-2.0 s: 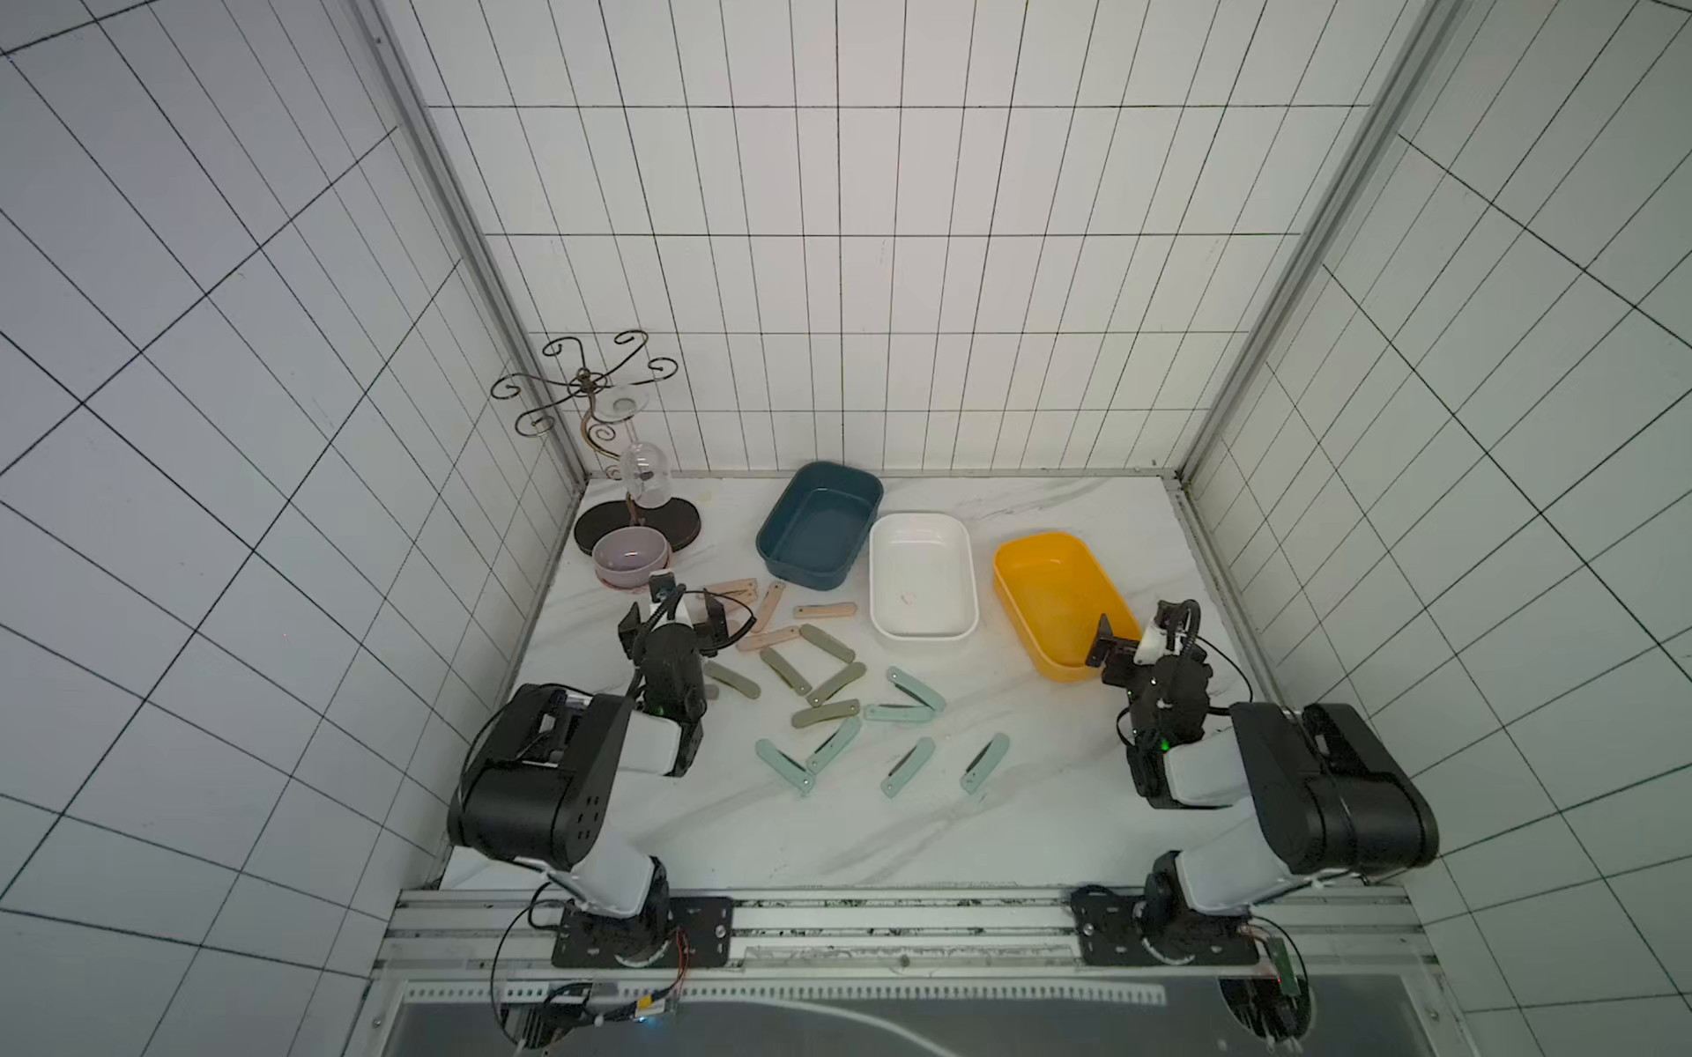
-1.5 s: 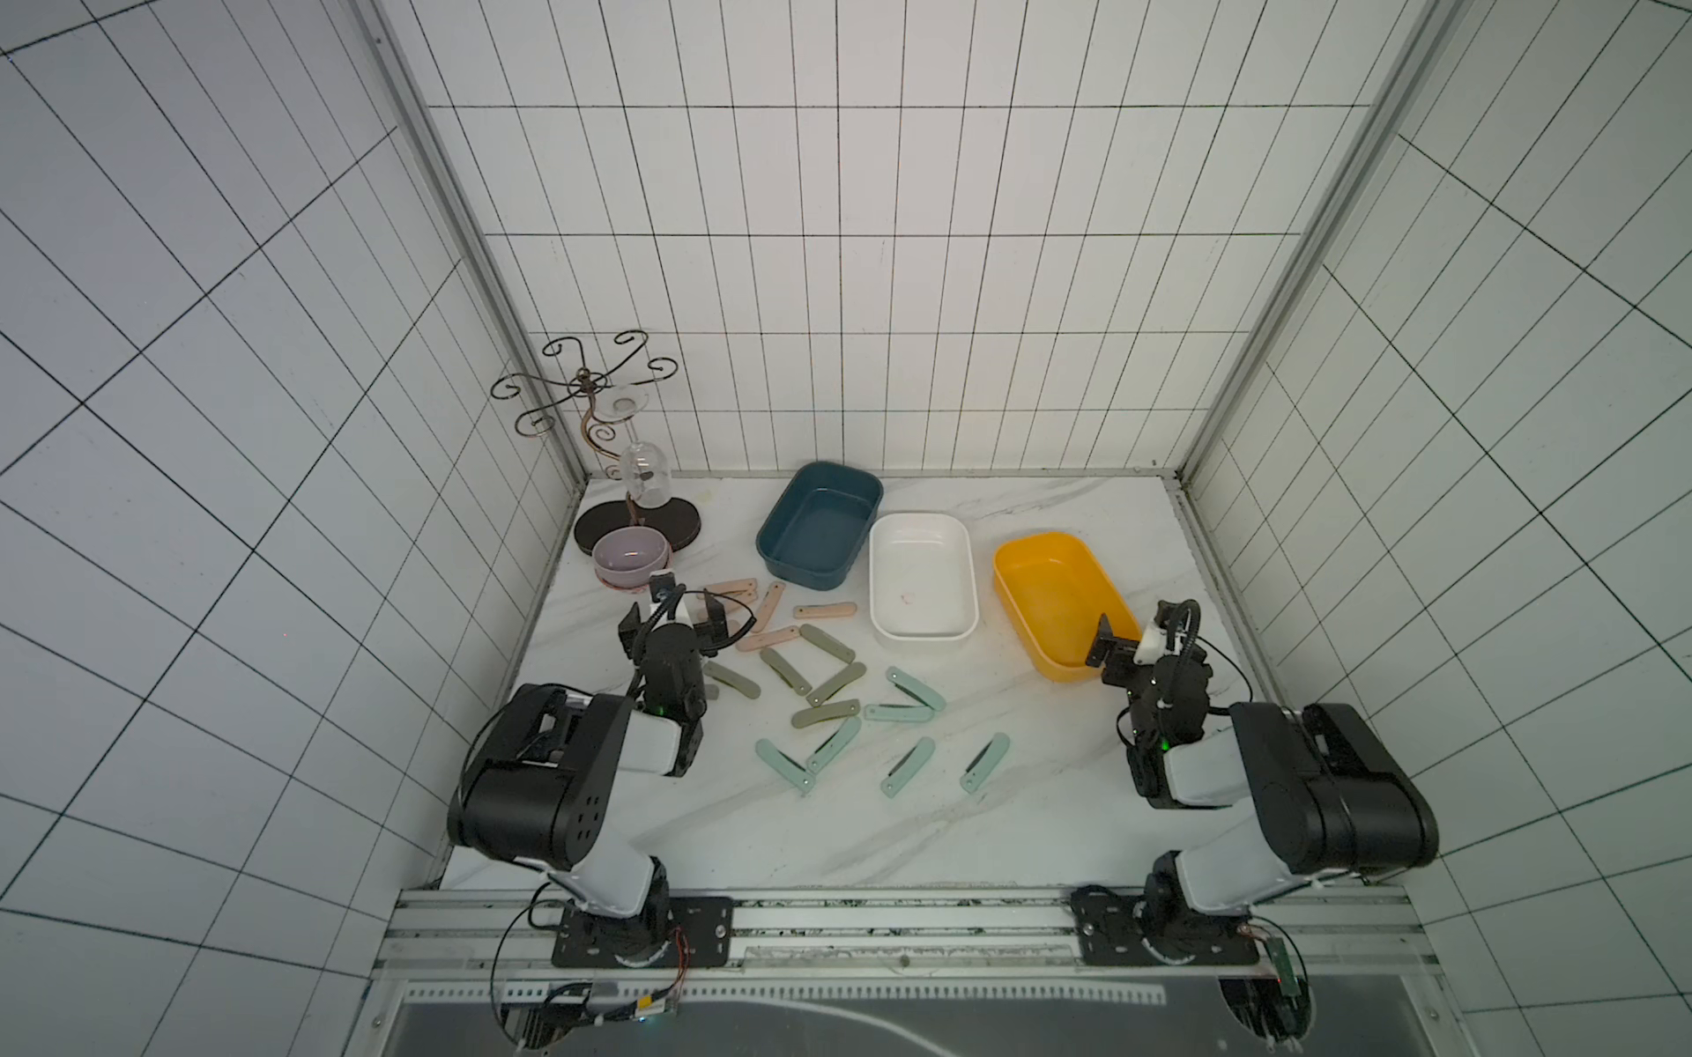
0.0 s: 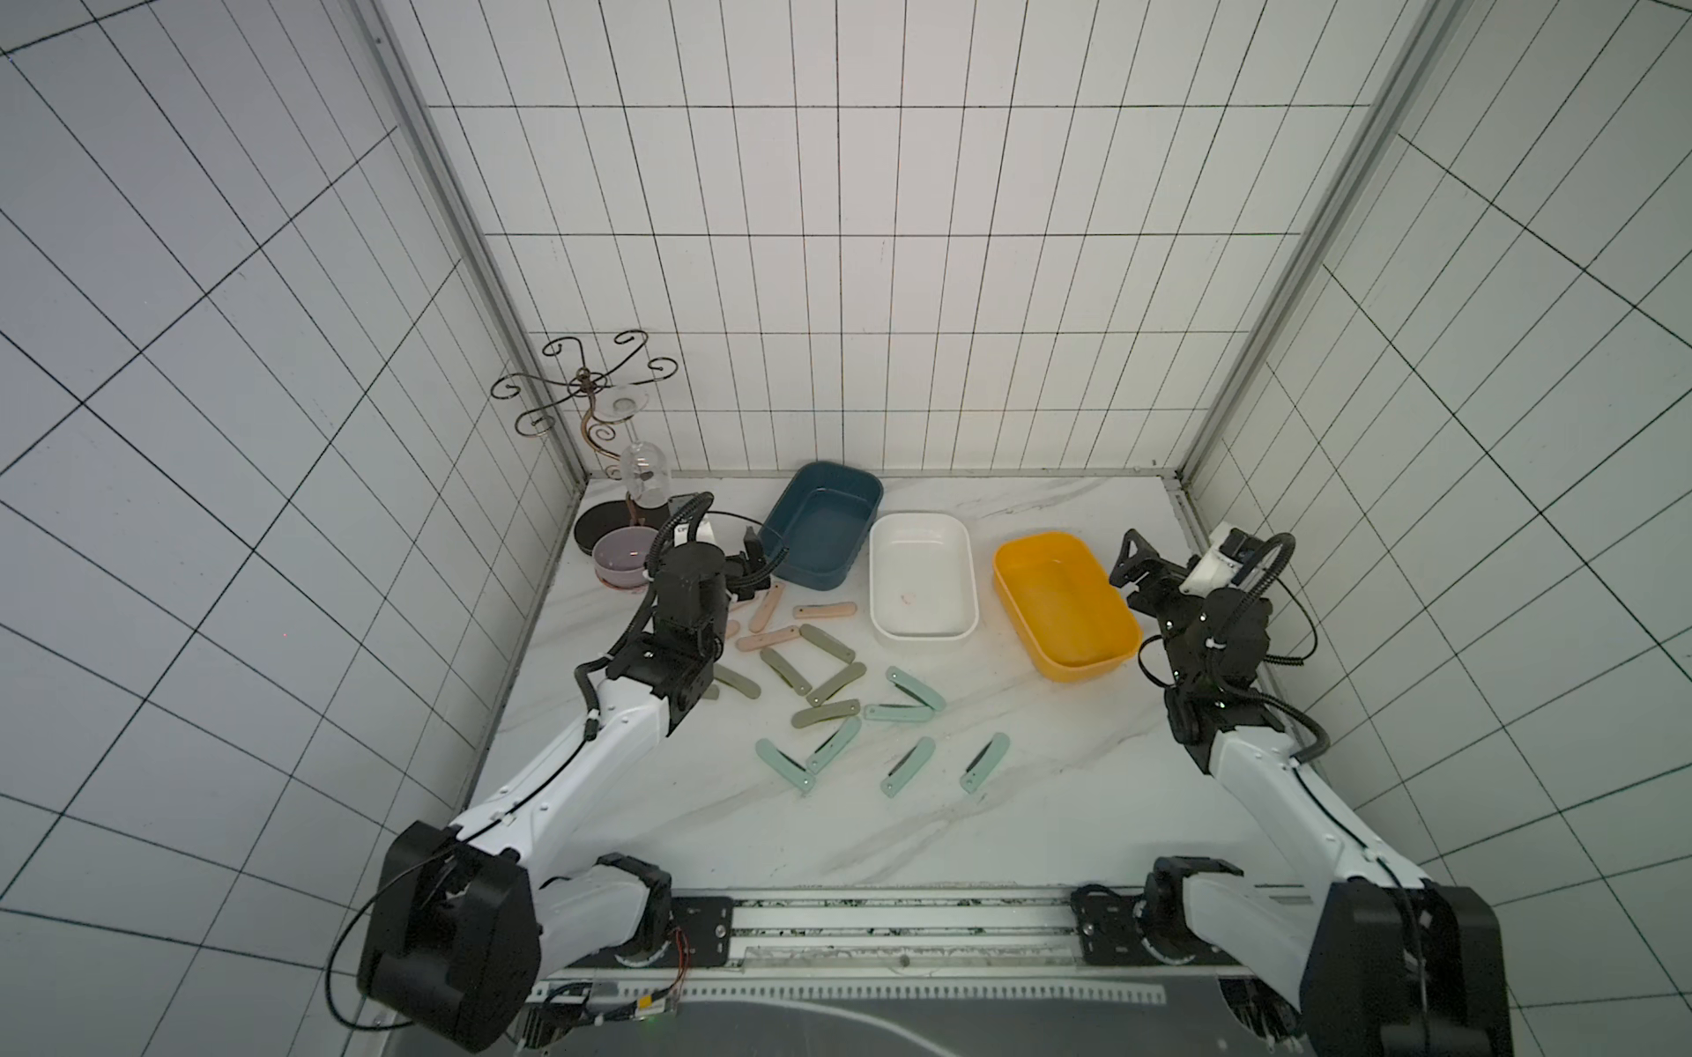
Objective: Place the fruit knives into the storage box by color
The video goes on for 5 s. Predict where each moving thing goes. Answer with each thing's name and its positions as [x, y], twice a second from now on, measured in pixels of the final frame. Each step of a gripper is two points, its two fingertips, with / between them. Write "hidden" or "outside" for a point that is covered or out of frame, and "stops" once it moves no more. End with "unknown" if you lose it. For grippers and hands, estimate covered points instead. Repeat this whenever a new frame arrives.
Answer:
mint green folding fruit knife: [986, 764] [986, 764] [986, 764] [986, 764] [986, 764] [986, 764] [986, 764] [987, 763] [988, 762] [989, 760] [1005, 728]
robot's left gripper: [680, 543]/[749, 532] [698, 564]/[767, 556] [712, 586]/[779, 579] [718, 595]/[783, 587] stops
robot's right gripper: [1131, 532]/[1190, 558] [1056, 591]/[1096, 615] [982, 685]/[1022, 698] [977, 751]/[1016, 759] [968, 764]/[1005, 770] [951, 751]/[985, 753] [952, 761]/[987, 754] [959, 756]/[981, 751] [953, 749]/[976, 744] [957, 744]/[973, 740] [974, 719]/[989, 717]

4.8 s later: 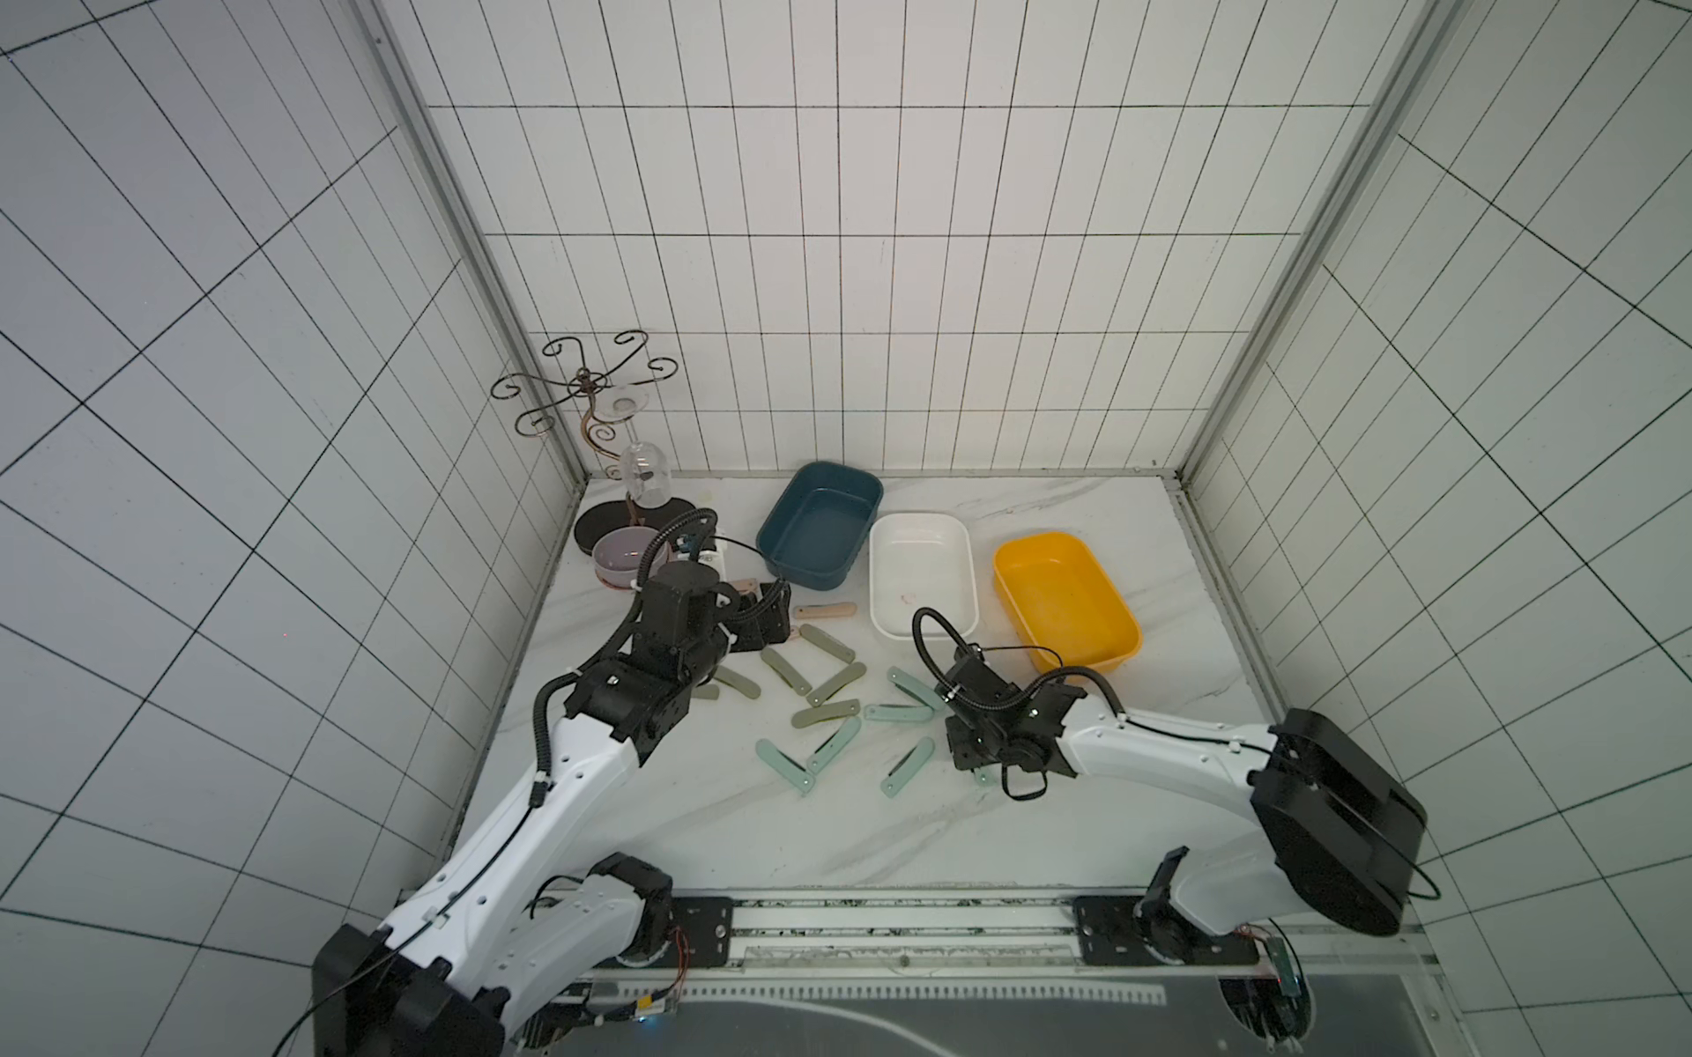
mint green folding fruit knife: [989, 758] [1028, 682] [1061, 623] [1065, 594] [1048, 579] [1040, 572] stops
robot's right gripper: [961, 737]/[976, 734] [1015, 661]/[1031, 662] [1075, 586]/[1088, 593] [1065, 578]/[1073, 591] [1057, 564]/[1060, 579] [1047, 561]/[1049, 577] [1040, 546]/[1045, 570] [1046, 503]/[1052, 529] [1016, 532]/[1033, 554] [929, 672]/[961, 682] [897, 758]/[943, 759]

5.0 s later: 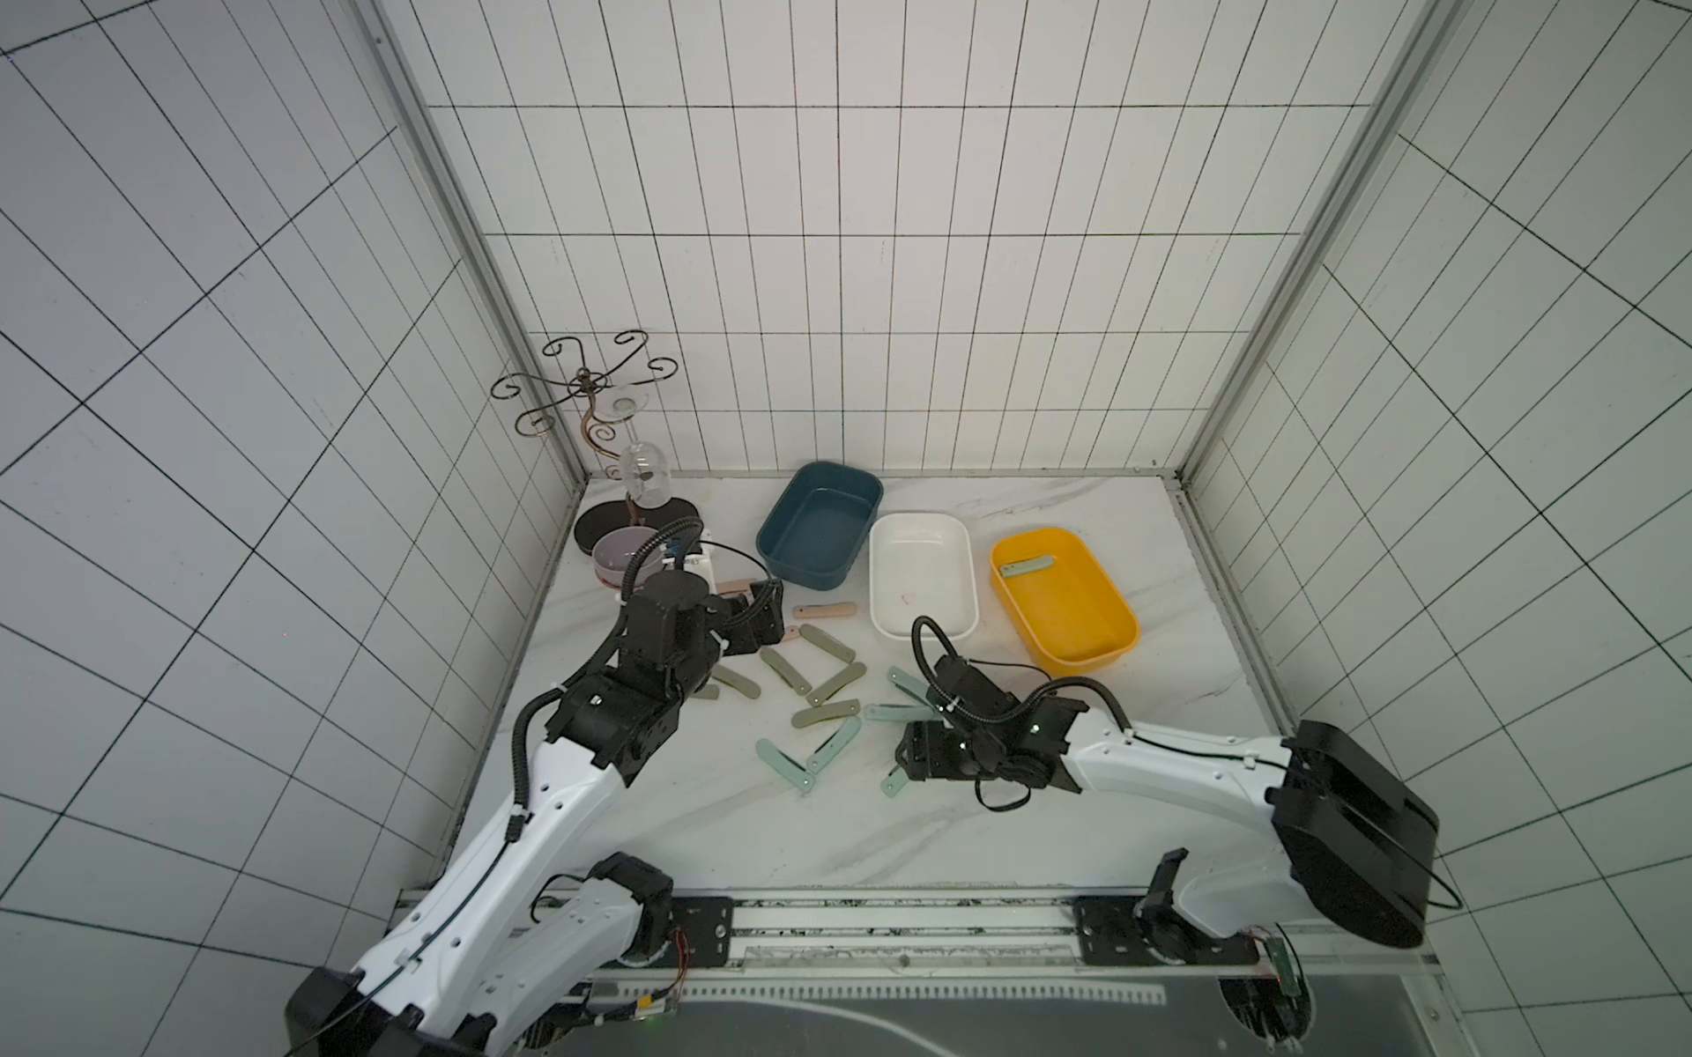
mint green folding fruit knife: [907, 766] [907, 766] [907, 766] [906, 766] [905, 766] [904, 765] [922, 711] [1001, 609] [1066, 552] [1061, 577] [1056, 603]
robot's left gripper: [713, 595]/[779, 585] [712, 596]/[777, 586] [712, 595]/[777, 585] [712, 595]/[778, 585] [713, 594]/[778, 584] [713, 594]/[778, 584] [716, 593]/[781, 583] [725, 581]/[791, 572] [732, 573]/[797, 565] stops
robot's right gripper: [897, 758]/[943, 759] [880, 765]/[926, 763] [869, 755]/[909, 746] [868, 755]/[890, 744] [868, 756]/[889, 746] [870, 755]/[884, 749] [875, 712]/[890, 707] [1000, 573]/[1014, 578] [1073, 526]/[1080, 540] [1068, 555]/[1072, 570] [1059, 590]/[1063, 605]

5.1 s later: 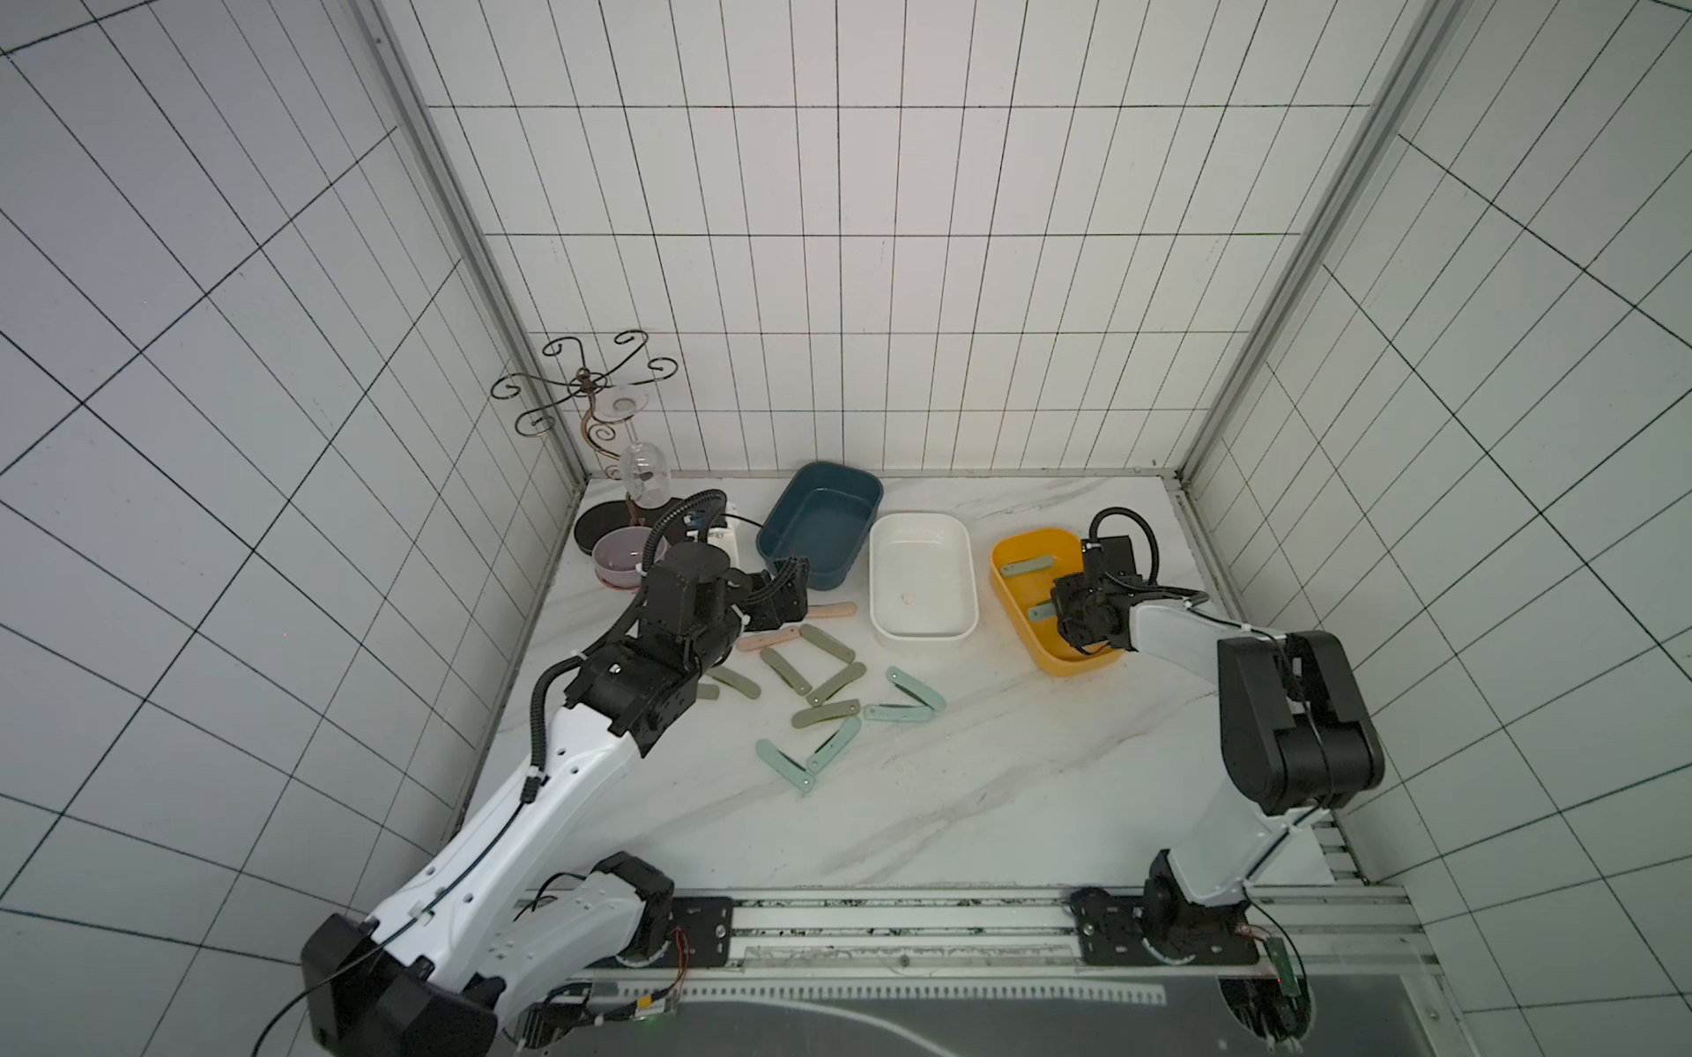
robot's left gripper: [739, 570]/[805, 562] [737, 569]/[803, 562] [737, 569]/[803, 562] [736, 569]/[803, 562] [736, 570]/[802, 563] [728, 569]/[796, 561] [678, 573]/[742, 555] stops
robot's right gripper: [1058, 597]/[1061, 612] [1054, 595]/[1058, 610] [1049, 582]/[1053, 597] [1044, 573]/[1050, 594] [1038, 568]/[1045, 592] [1035, 493]/[1044, 517] [916, 621]/[942, 624] [876, 730]/[902, 716] [881, 723]/[908, 707] [890, 708]/[917, 692] [890, 709]/[916, 694]

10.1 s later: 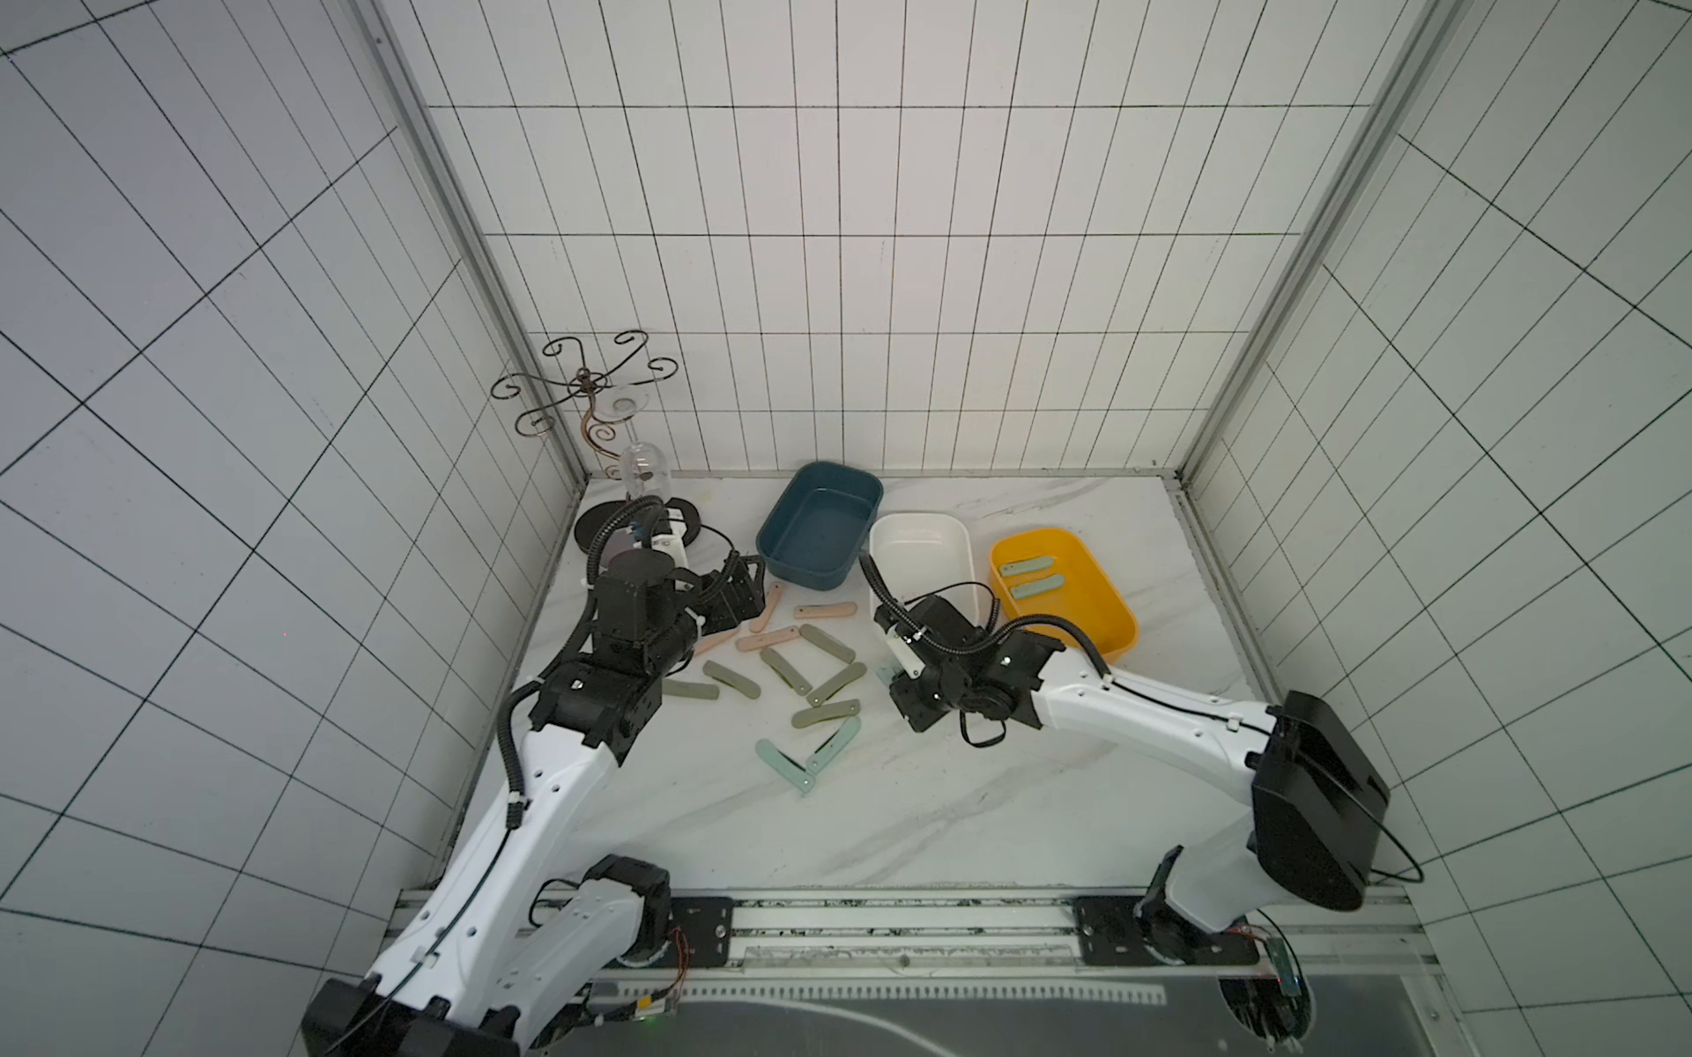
mint green folding fruit knife: [912, 676] hidden [1048, 544] [1053, 579] [1055, 603] [1060, 615] [1055, 610] [1053, 606] [1052, 603] [1052, 602] hidden
robot's left gripper: [701, 579]/[761, 560] [737, 563]/[799, 551] [759, 563]/[821, 553] [760, 563]/[821, 552] [759, 562]/[821, 552] [756, 561]/[819, 551] [755, 561]/[818, 551] [755, 561]/[818, 551] [755, 561]/[818, 551] [747, 561]/[812, 551] [722, 563]/[788, 552]
robot's right gripper: [897, 694]/[910, 685] [972, 560]/[987, 561] [1042, 540]/[1051, 550] [1054, 568]/[1059, 581] [1051, 598]/[1055, 612] [1051, 613]/[1055, 627] [1050, 601]/[1055, 621] [1044, 589]/[1053, 616] [1045, 584]/[1057, 609] [1023, 540]/[1043, 561] [932, 608]/[965, 608]

